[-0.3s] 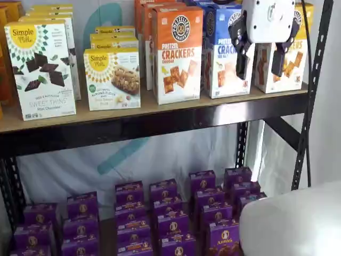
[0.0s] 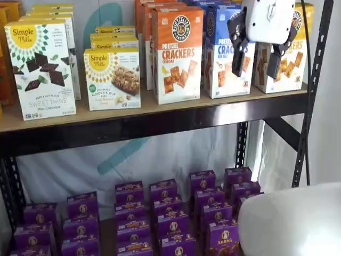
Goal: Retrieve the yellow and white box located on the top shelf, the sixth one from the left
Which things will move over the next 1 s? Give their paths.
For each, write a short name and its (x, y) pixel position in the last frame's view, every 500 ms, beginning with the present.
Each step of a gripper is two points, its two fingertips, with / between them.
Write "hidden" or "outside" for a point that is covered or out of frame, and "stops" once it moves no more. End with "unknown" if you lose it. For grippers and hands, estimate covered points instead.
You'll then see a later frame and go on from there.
robot gripper: (237, 75)/(272, 77) (240, 74)/(275, 73) (255, 56)/(285, 54)

